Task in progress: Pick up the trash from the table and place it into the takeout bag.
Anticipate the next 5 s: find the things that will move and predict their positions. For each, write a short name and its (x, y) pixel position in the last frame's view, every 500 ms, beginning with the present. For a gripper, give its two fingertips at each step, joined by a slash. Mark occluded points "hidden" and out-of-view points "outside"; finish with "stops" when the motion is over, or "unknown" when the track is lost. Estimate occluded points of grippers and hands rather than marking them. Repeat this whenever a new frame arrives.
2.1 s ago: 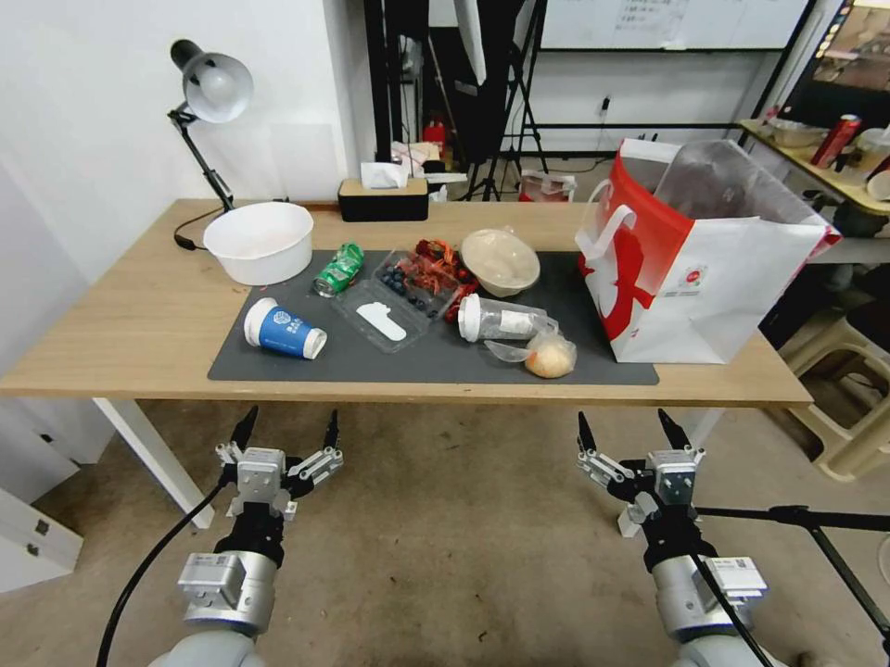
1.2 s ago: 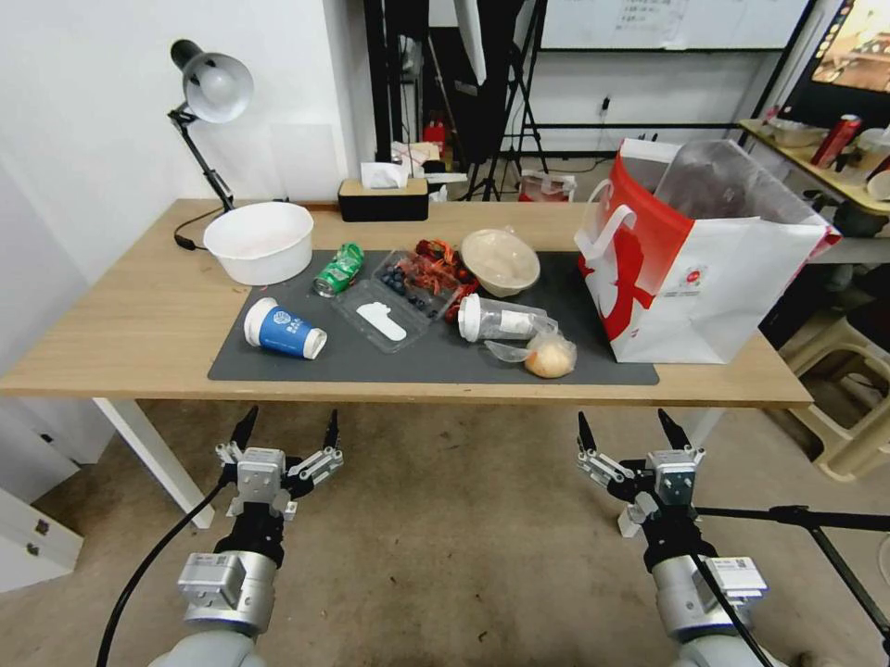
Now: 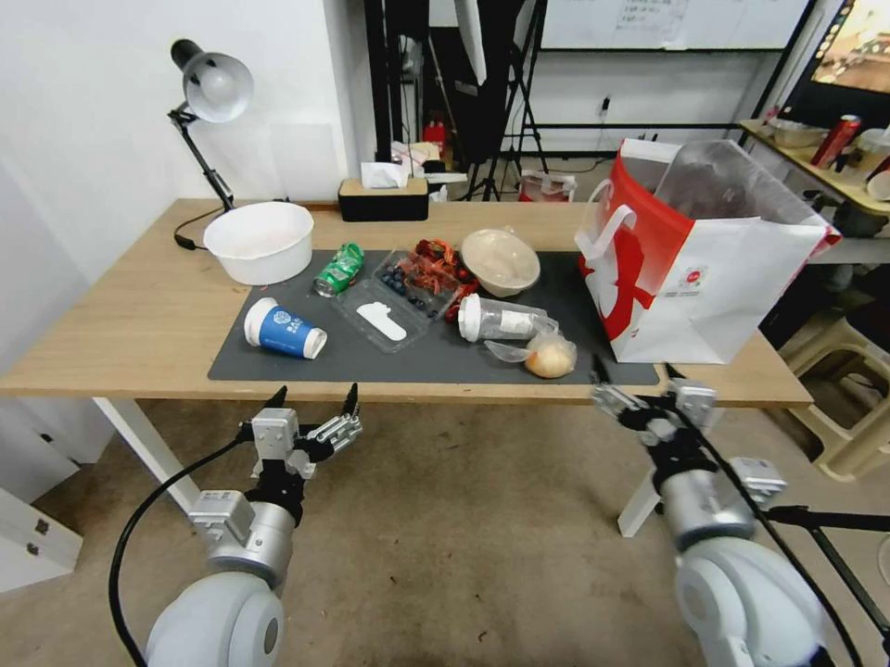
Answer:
bun in clear plastic bag: (542, 354) (542, 354) (542, 354) (543, 351) (548, 335) (641, 212) (716, 151) (736, 154) hidden hidden hidden
robot's right gripper: (667, 364)/(599, 356) (609, 361)/(551, 362) (584, 350)/(538, 353) (564, 359)/(544, 360) (557, 351)/(555, 352) (630, 208)/(628, 207) (745, 153)/(742, 152) (764, 183)/(734, 169) (764, 162)/(709, 132) (665, 242)/(592, 254) (667, 358)/(592, 364)

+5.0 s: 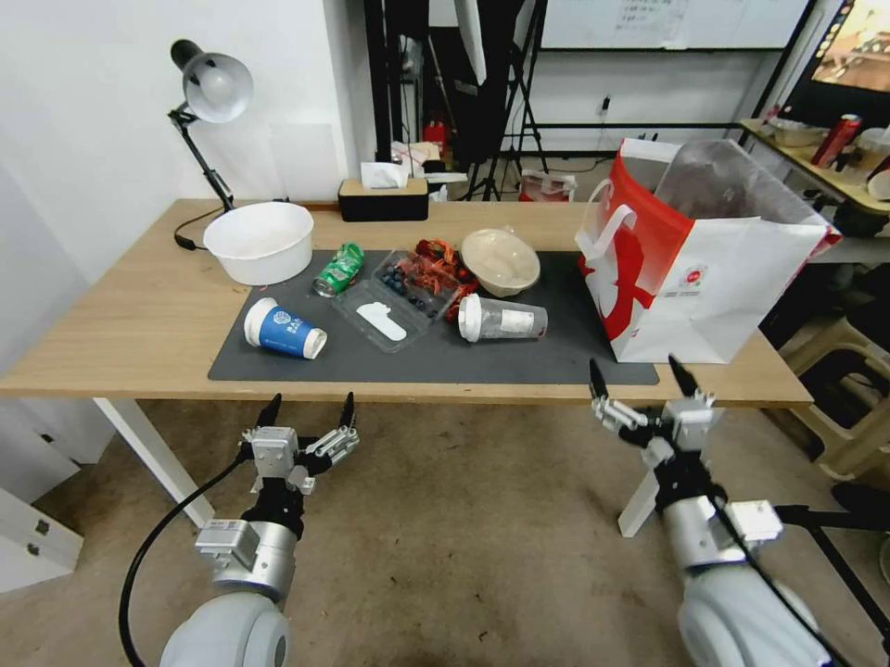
clear plastic cup with white lid: (501, 320) (501, 320) (501, 320) (501, 320) (501, 320) (500, 319) (497, 317) (495, 319) (490, 319) (498, 266) (573, 168)
robot's left gripper: (283, 397)/(352, 395) (283, 397)/(351, 396) (283, 398)/(351, 397) (283, 399)/(351, 397) (289, 399)/(357, 399) (295, 399)/(363, 400) (295, 398)/(363, 399) (295, 398)/(363, 399) (296, 398)/(365, 399) stops
robot's right gripper: (667, 358)/(592, 364) (643, 394)/(574, 397) (637, 358)/(571, 363) (605, 311)/(548, 333) (563, 283)/(524, 321) (528, 297)/(495, 333) (520, 302)/(490, 339) (523, 310)/(496, 346) (516, 323)/(500, 344) (523, 305)/(505, 327) (589, 172)/(559, 185)

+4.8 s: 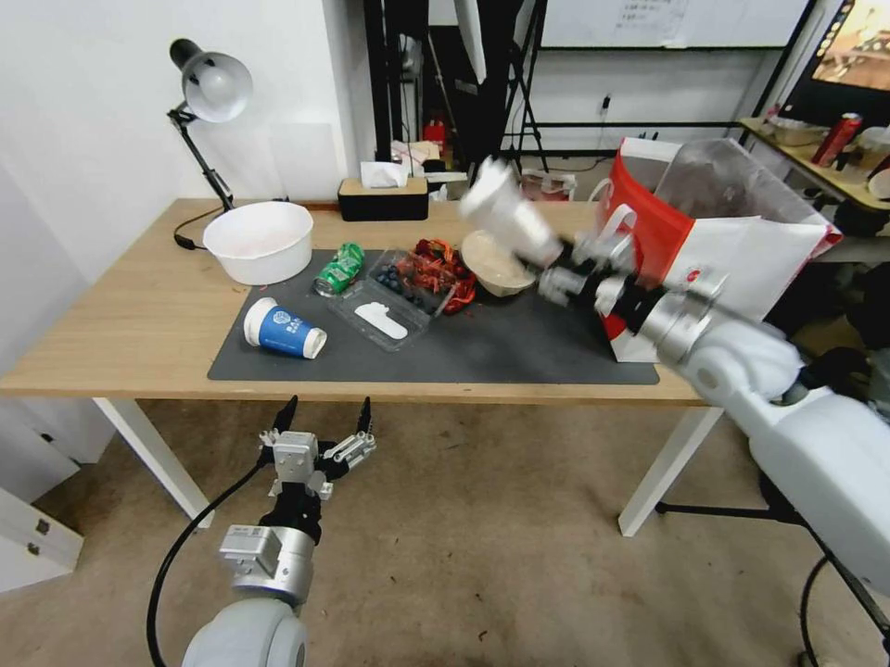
clear plastic cup with white lid: (509, 214) (669, 99) (712, 160) hidden hidden hidden hidden hidden hidden hidden hidden
robot's right gripper: (544, 229)/(520, 247) (702, 139)/(661, 141) (771, 167)/(708, 164) (712, 146)/(643, 143) (654, 299)/(578, 309) (647, 387)/(574, 391) (643, 387)/(572, 388) (617, 342)/(559, 331) (570, 307)/(526, 287) (547, 288)/(508, 263) (533, 284)/(511, 268)

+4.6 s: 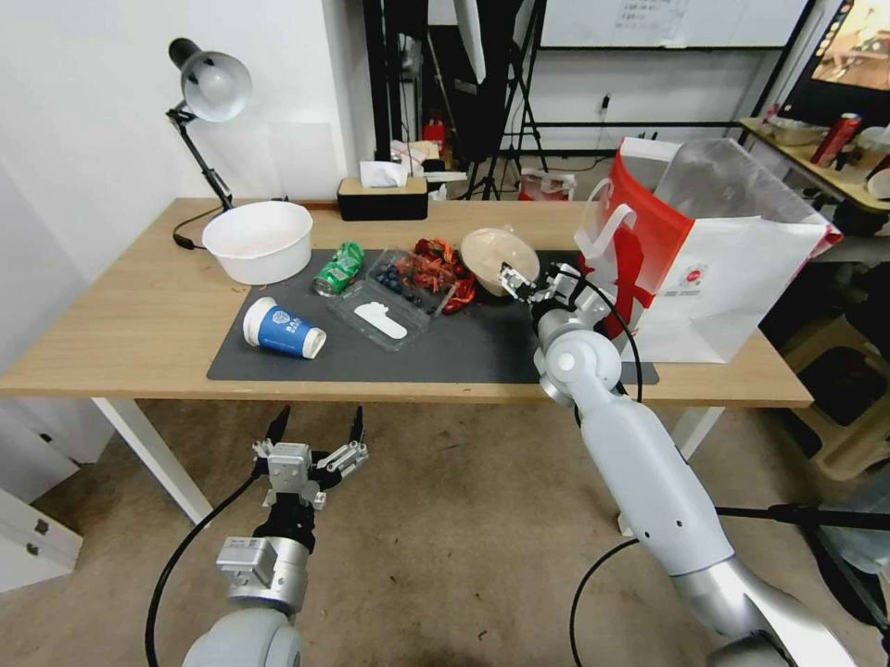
beige paper bowl: (499, 261) (498, 262) (497, 262) (502, 210) (563, 128) (674, 114) hidden hidden hidden hidden hidden
robot's right gripper: (542, 287)/(505, 263) (531, 284)/(515, 273) (531, 280)/(531, 280) (545, 239)/(545, 239) (598, 140)/(598, 140) (767, 119)/(767, 119) (791, 155)/(771, 156) (751, 157)/(695, 150) (672, 261)/(601, 263) (678, 372)/(606, 373) (670, 395)/(601, 394)

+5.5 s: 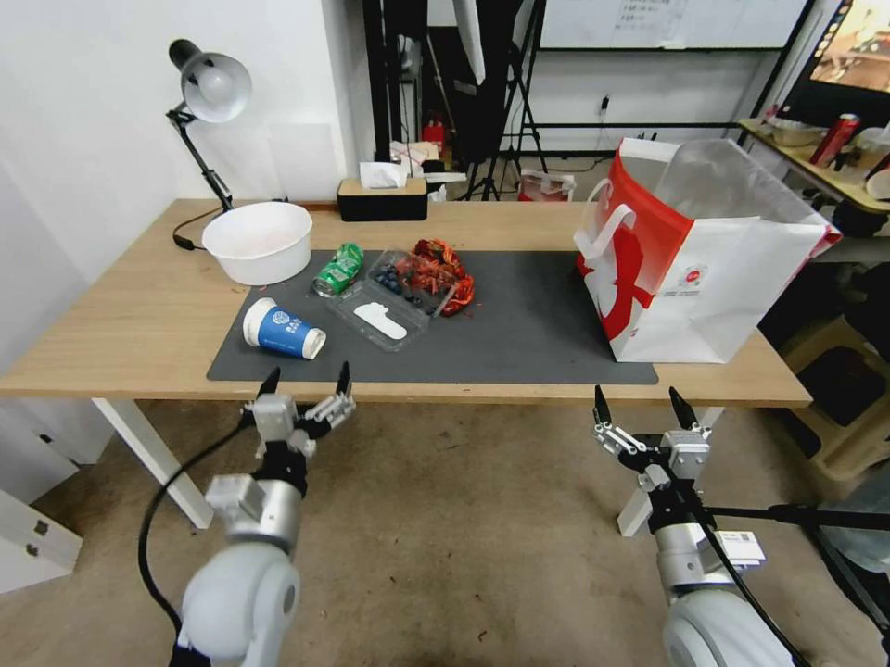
blue paper cup with white lid: (282, 329) (282, 329) (282, 329) (284, 327) (283, 315) (297, 287) (366, 235) (434, 184) (526, 146) (651, 128) (732, 126)
robot's left gripper: (282, 372)/(348, 367) (266, 357)/(320, 336) (269, 342)/(312, 311) (266, 342)/(310, 313) (269, 338)/(302, 320) (285, 304)/(292, 301) (334, 244)/(334, 244) (421, 203)/(421, 203) (523, 167)/(524, 167) (645, 141)/(646, 141) (720, 152)/(720, 152)

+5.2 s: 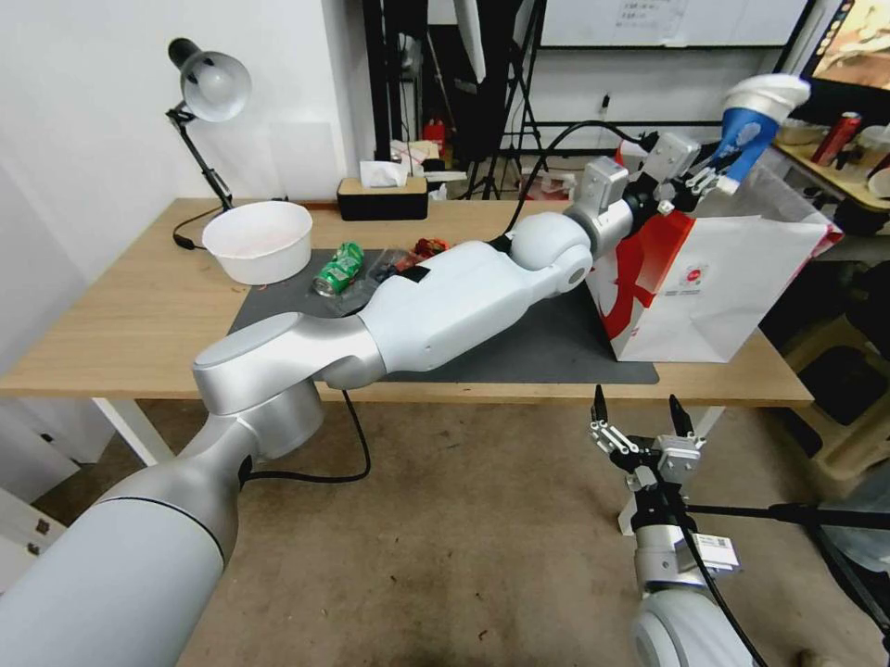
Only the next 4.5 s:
robot's left gripper: (725, 149)/(737, 155) (674, 121)/(723, 141) (536, 125)/(595, 142) (436, 170)/(488, 182) (364, 214)/(414, 222) (318, 259)/(368, 266) (279, 320)/(332, 326) (248, 367)/(303, 369) (237, 385)/(294, 388) (259, 343)/(316, 350)
robot's right gripper: (668, 396)/(598, 387) (667, 395)/(597, 386) (669, 394)/(599, 386) (663, 393)/(593, 385) (660, 394)/(591, 386) (649, 394)/(581, 388) stops

